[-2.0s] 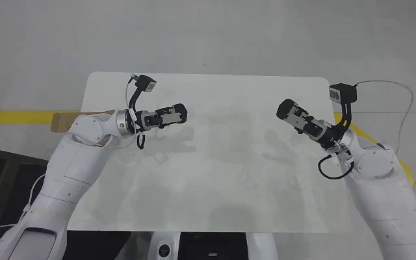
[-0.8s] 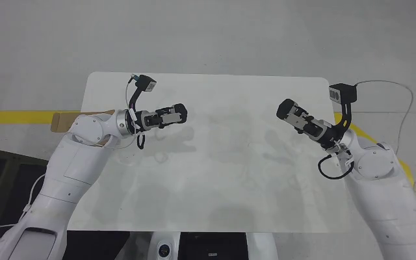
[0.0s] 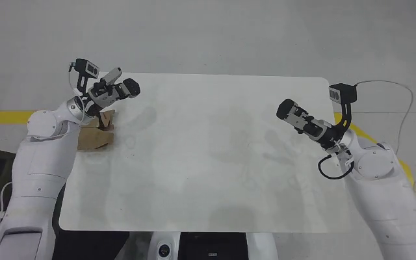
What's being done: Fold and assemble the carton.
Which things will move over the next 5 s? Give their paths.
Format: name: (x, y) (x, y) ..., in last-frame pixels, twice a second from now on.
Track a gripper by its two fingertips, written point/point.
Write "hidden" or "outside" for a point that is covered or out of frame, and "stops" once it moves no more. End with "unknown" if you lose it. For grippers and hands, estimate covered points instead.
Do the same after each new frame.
brown cardboard carton: (84, 130) (84, 130) (84, 130) (84, 130) (84, 130) (84, 130) (86, 123) (90, 103) (133, 90) (174, 101) (200, 127)
robot's left gripper: (138, 85)/(119, 69) (93, 76)/(67, 58) (51, 83)/(24, 60) (25, 104)/(2, 79) (36, 126)/(25, 100) (57, 131)/(48, 105) (64, 116)/(62, 112) (63, 83)/(62, 83) (113, 61)/(113, 61) (165, 67)/(165, 67) (198, 93)/(198, 93)

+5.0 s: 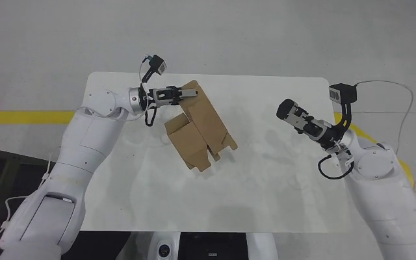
brown cardboard carton: (200, 127) (202, 130) (206, 147) (209, 157) (209, 161) (209, 161) (207, 160) (207, 158) (213, 147) (218, 129) (221, 122)
robot's left gripper: (198, 93)/(198, 93) (201, 98)/(201, 98) (208, 112)/(208, 112) (216, 122)/(216, 122) (218, 125)/(218, 125) (218, 126)/(218, 126) (218, 127)/(218, 127) (216, 125)/(217, 124) (203, 109)/(196, 105) (198, 111)/(192, 106) (208, 124)/(204, 119)
robot's right gripper: (288, 118)/(277, 105) (288, 118)/(277, 105) (254, 125)/(248, 119) (226, 139)/(224, 134) (213, 145)/(212, 142) (210, 144)/(209, 143) (208, 143)/(208, 143) (209, 142)/(208, 142) (215, 129)/(215, 129) (227, 110)/(227, 110) (238, 95)/(238, 95)

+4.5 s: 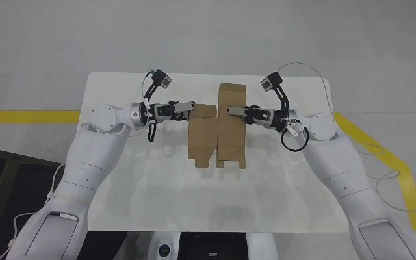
brown cardboard carton: (218, 129) (221, 122) (224, 115) (228, 108) (222, 123) (216, 139) (214, 147) (212, 149) (211, 148) (215, 133) (219, 122)
robot's left gripper: (198, 111)/(192, 106) (208, 124)/(204, 119) (213, 124)/(211, 120) (210, 118)/(210, 118) (198, 122)/(198, 122) (196, 143)/(196, 142) (195, 148)/(195, 148) (194, 150)/(194, 150) (192, 149)/(192, 149) (189, 139)/(181, 125) (193, 134)/(181, 115)
robot's right gripper: (227, 110)/(227, 110) (238, 95)/(238, 95) (239, 94)/(239, 94) (242, 94)/(240, 96) (263, 103)/(252, 110) (253, 116)/(245, 120) (241, 127)/(237, 131) (236, 134)/(234, 136) (235, 135)/(235, 135) (240, 125)/(240, 125) (242, 118)/(242, 118)

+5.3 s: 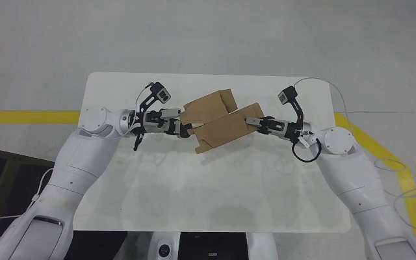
brown cardboard carton: (220, 120) (220, 121) (216, 122) (217, 122) (218, 122) (219, 122) (218, 121) (216, 124) (213, 135) (215, 138) (217, 142)
robot's left gripper: (192, 130)/(178, 111) (190, 123)/(172, 105) (190, 117)/(170, 95) (191, 114)/(180, 96) (192, 115)/(188, 102) (196, 116)/(196, 110) (198, 116)/(198, 116) (200, 120)/(200, 120) (204, 128)/(204, 128) (207, 136)/(207, 136) (207, 136)/(207, 136)
robot's right gripper: (244, 120)/(244, 120) (243, 121)/(243, 121) (240, 121)/(240, 121) (239, 121)/(239, 121) (240, 120)/(240, 120) (241, 120)/(241, 120) (241, 120)/(241, 120) (265, 116)/(258, 118) (260, 125)/(249, 123) (236, 128)/(233, 129) (228, 130)/(227, 130)

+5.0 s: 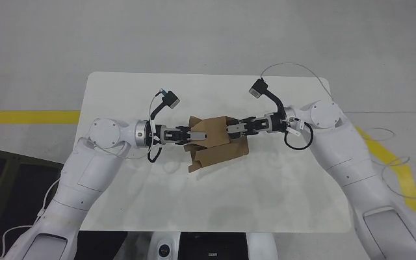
brown cardboard carton: (217, 142) (219, 141) (221, 140) (222, 137) (226, 138) (226, 135) (224, 134) (218, 138) (216, 140) (219, 135) (214, 142)
robot's left gripper: (207, 136)/(207, 136) (206, 135)/(206, 135) (207, 135)/(207, 135) (207, 136)/(207, 136) (206, 136)/(207, 136) (202, 136)/(196, 134) (201, 135)/(186, 136) (205, 138)/(193, 139) (206, 138)/(195, 139) (195, 128)/(184, 125) (193, 125)/(182, 122)
robot's right gripper: (228, 130)/(227, 130) (226, 127)/(224, 128) (221, 130)/(219, 131) (216, 131)/(215, 132) (214, 132)/(214, 132) (216, 127)/(216, 127) (213, 129)/(213, 129) (205, 134)/(205, 134) (204, 135)/(204, 135) (210, 129)/(210, 129) (202, 142)/(202, 142)

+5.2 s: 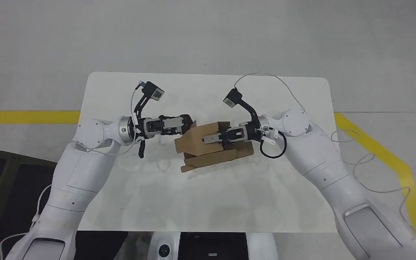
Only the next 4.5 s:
brown cardboard carton: (212, 145) (219, 130) (224, 118) (220, 118) (215, 116) (211, 112) (235, 117) (238, 123) (238, 121) (231, 123)
robot's left gripper: (192, 124)/(182, 121) (198, 131)/(189, 133) (202, 136)/(193, 138) (208, 145)/(202, 147) (210, 143)/(203, 143) (209, 141)/(201, 141) (203, 134)/(192, 134) (191, 122)/(188, 121) (195, 128)/(201, 128) (199, 134)/(206, 133)
robot's right gripper: (203, 140)/(203, 140) (211, 125)/(211, 125) (218, 113)/(218, 113) (216, 113)/(216, 113) (207, 119)/(207, 119) (203, 121)/(203, 121) (231, 112)/(231, 112) (236, 119)/(236, 119) (238, 117)/(238, 117) (226, 122)/(226, 122)

